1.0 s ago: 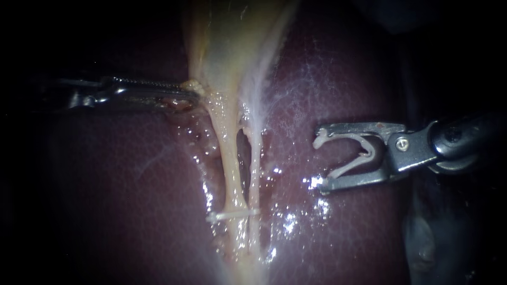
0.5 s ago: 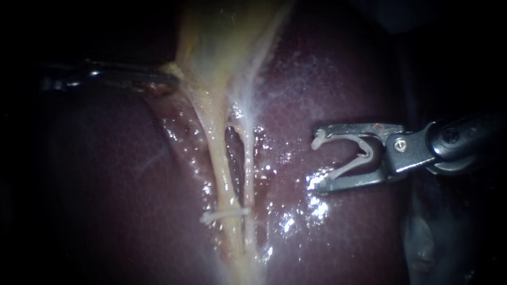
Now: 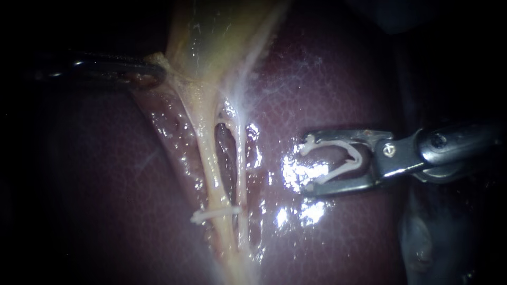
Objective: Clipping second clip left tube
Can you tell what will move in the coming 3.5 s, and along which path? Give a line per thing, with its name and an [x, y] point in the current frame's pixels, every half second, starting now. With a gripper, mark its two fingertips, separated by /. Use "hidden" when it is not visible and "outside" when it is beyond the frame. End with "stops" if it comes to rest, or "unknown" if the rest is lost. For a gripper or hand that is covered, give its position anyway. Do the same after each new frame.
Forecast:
white surgical clip: [332, 159] [290, 178] [261, 186] [252, 190] [228, 195] [222, 197] [216, 199] [212, 200]
right gripper: [304, 138]/[305, 192] [264, 160]/[258, 209] [238, 170]/[229, 213] [231, 175]/[222, 215] [205, 183]/[199, 221] [197, 188]/[195, 223] [189, 193]/[190, 225] [185, 196]/[188, 226]

